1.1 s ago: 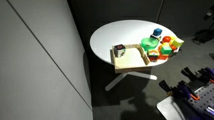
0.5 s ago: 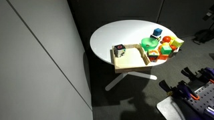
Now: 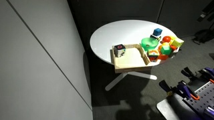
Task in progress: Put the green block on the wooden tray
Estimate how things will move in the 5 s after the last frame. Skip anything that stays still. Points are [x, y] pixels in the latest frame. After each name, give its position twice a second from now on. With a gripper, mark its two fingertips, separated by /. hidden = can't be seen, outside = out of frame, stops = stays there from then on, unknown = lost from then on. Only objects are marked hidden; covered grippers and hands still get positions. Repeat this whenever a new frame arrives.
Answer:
gripper: [208, 21]/[198, 22] [199, 26]/[188, 27] [190, 30]/[179, 32] [188, 34]/[176, 36] [188, 34]/[176, 36] [185, 40]/[174, 42] [181, 44]/[169, 46] [176, 45]/[165, 47] [173, 46]/[162, 48] [172, 48]/[162, 50] [169, 49]/[163, 50]

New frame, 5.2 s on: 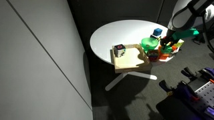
green block: [166, 49] [164, 46] [159, 44] [154, 44] [149, 45] [144, 46] [143, 48] [143, 49] [137, 53] stops
gripper: [169, 48]/[163, 49] [167, 45]/[162, 46] [163, 43]/[157, 44] [158, 41]/[152, 43] [151, 42]/[146, 44] [145, 44]/[140, 45] [146, 45]/[139, 48] [148, 45]/[139, 48] [147, 43]/[138, 45] [145, 41]/[135, 43] [151, 41]/[141, 43]

